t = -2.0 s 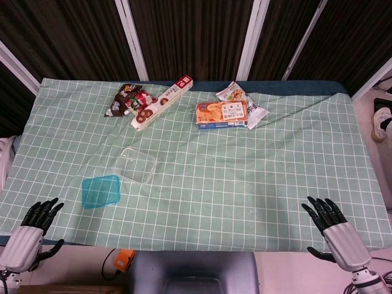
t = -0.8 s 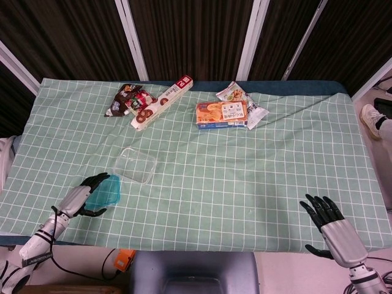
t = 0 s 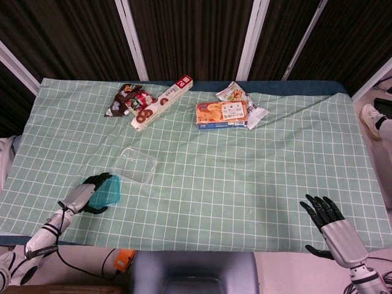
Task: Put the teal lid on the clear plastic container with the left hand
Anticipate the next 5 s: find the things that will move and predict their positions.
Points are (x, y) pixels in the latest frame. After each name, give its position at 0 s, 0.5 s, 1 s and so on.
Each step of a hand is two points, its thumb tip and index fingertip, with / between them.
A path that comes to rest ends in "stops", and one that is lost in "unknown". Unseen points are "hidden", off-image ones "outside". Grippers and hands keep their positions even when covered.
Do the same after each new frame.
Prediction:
teal lid: (100, 191) (100, 191) (100, 190) (98, 192) (90, 178) (115, 162) (132, 163) (136, 165) stops
left robot hand: (108, 207)/(113, 176) (110, 206)/(115, 176) (110, 205)/(113, 174) (106, 208)/(110, 175) (97, 196)/(102, 159) (119, 183)/(132, 148) (133, 184)/(152, 154) (137, 185)/(157, 159) (133, 183)/(153, 156) (133, 184)/(154, 157) (134, 184)/(155, 159)

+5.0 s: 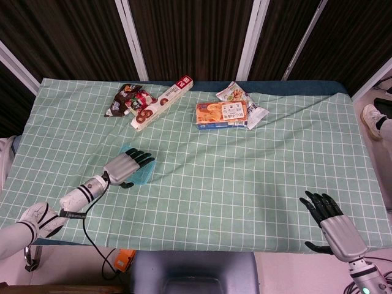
teal lid: (134, 165) (135, 168) (129, 170) (122, 170) (115, 169) stops
clear plastic container: (135, 167) (135, 169) (130, 171) (123, 171) (115, 171) stops
left robot hand: (134, 184)/(155, 159) (135, 186)/(156, 162) (132, 186)/(148, 159) (127, 187)/(141, 158) (122, 185)/(132, 156) (122, 186)/(132, 157) (123, 186)/(133, 157) (123, 187)/(133, 159) (121, 187)/(132, 163) (121, 188)/(132, 165) (120, 184)/(130, 161)

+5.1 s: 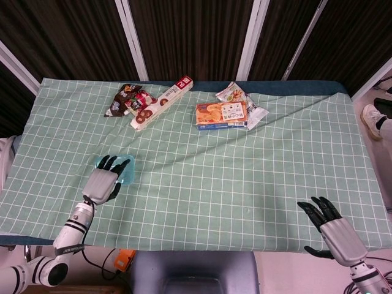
left robot hand: (119, 183)/(130, 160) (107, 187)/(117, 162) (105, 191)/(115, 167) (106, 192)/(115, 169) (106, 192)/(116, 169) (105, 192)/(115, 169) (105, 183)/(115, 159) (105, 178)/(114, 154) stops

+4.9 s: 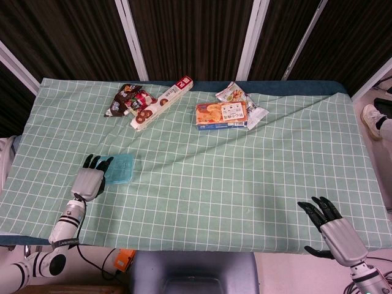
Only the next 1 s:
left robot hand: (104, 178)/(113, 157) (101, 175)/(109, 150) (74, 216)/(74, 185)

